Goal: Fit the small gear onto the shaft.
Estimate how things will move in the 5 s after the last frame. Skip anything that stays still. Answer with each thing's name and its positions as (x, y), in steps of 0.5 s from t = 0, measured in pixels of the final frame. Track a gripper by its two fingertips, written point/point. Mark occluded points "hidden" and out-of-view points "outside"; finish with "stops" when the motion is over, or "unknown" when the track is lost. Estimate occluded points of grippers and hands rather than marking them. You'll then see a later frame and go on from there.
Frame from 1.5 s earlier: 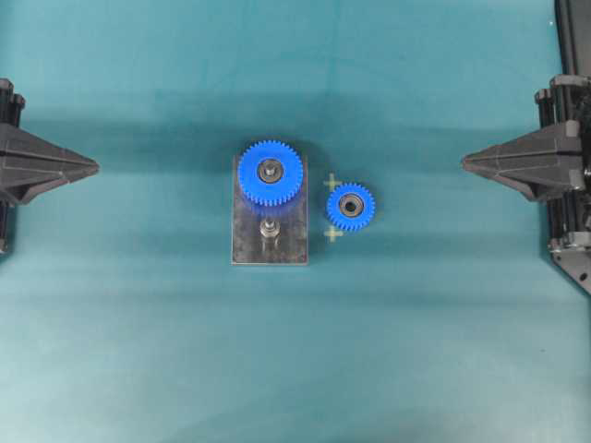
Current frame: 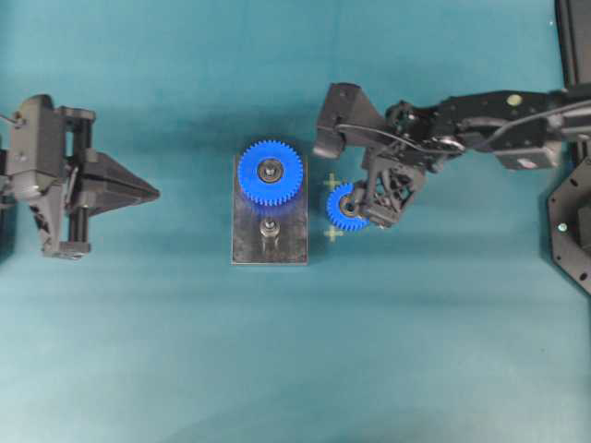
small blue gear: (351, 206) (352, 207) (352, 208) (330, 207) (296, 215) (268, 221) stops
robot's left gripper: (170, 197)/(170, 199) (177, 197)/(177, 199) (187, 199)/(187, 201) (189, 198)/(189, 200) stops
robot's right gripper: (350, 209)/(365, 164) (345, 210)/(361, 166) (353, 205)/(359, 187) (332, 206)/(338, 186) (270, 212)/(276, 191) (265, 219)/(271, 198) (264, 217)/(270, 196) (260, 226)/(274, 184) (260, 224)/(274, 184) (260, 218)/(275, 178) (256, 193)/(256, 193)

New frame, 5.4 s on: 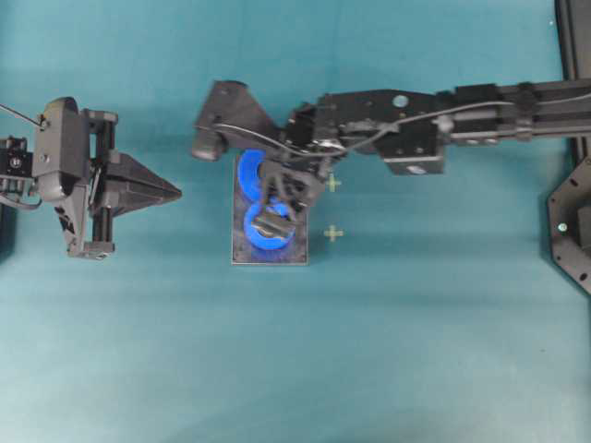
robot's right gripper: (278, 200)/(278, 200) (279, 211)/(279, 211) (261, 208)/(261, 208) (311, 228)/(311, 228) (267, 205)/(267, 205) (268, 203)/(268, 203) (297, 240)/(297, 240) (266, 198)/(266, 198) (278, 201)/(278, 201) (300, 233)/(300, 233) (260, 205)/(260, 205)

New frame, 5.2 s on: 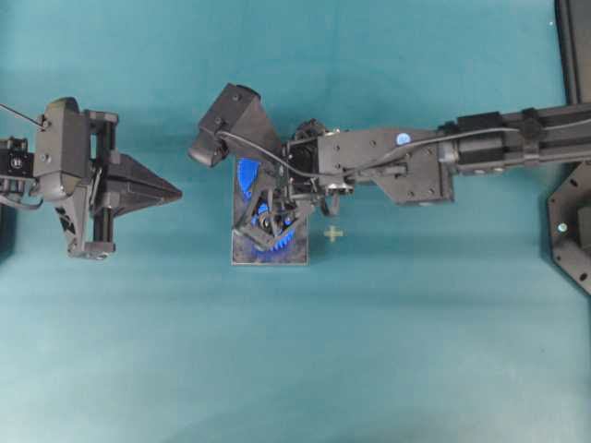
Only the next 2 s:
robot's right gripper: (261, 199)/(261, 199) (297, 236)/(297, 236) (292, 229)/(292, 229) (271, 214)/(271, 214) (300, 211)/(300, 211)

